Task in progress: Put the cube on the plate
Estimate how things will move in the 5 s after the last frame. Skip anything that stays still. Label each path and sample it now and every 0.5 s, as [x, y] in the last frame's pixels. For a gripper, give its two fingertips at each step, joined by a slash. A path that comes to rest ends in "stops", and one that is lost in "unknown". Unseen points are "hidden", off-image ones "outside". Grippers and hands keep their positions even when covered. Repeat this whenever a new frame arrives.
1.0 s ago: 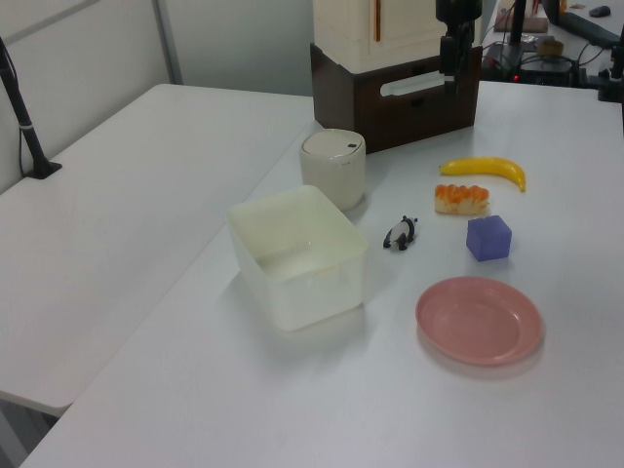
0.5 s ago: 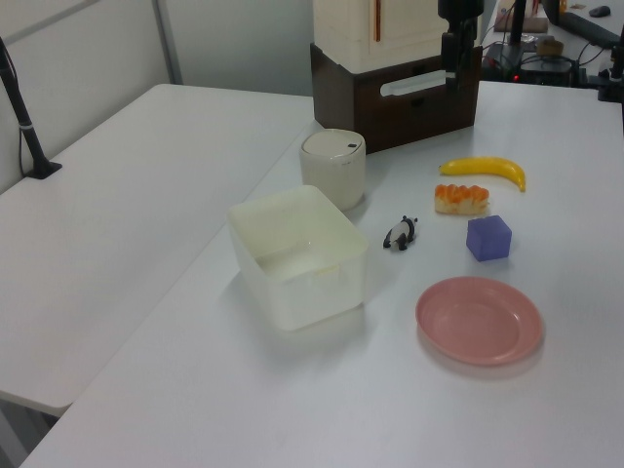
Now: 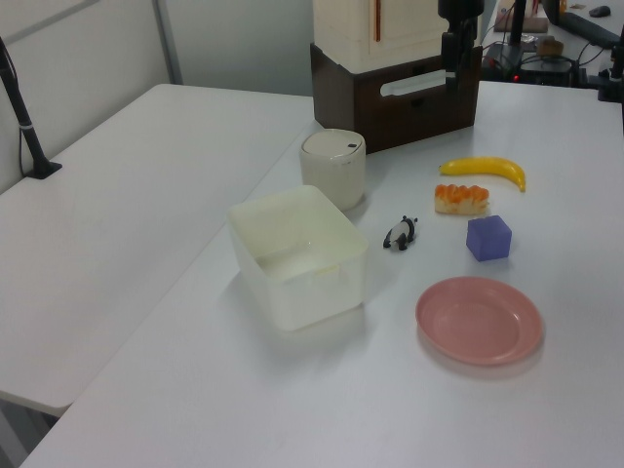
purple cube: [488, 238] [488, 238] [488, 238] [488, 238] [488, 238] [489, 238] [490, 239] [482, 264] [476, 310] [469, 307] [469, 307]
gripper: [466, 69]/[453, 89] [465, 71]/[453, 92] [454, 105]/[450, 126] [465, 159]/[473, 183] [475, 210]/[490, 235] [481, 231]/[493, 249] [482, 228]/[493, 243] [475, 250]/[488, 269] [469, 274]/[486, 309] [449, 227]/[457, 262] [451, 115]/[441, 142]

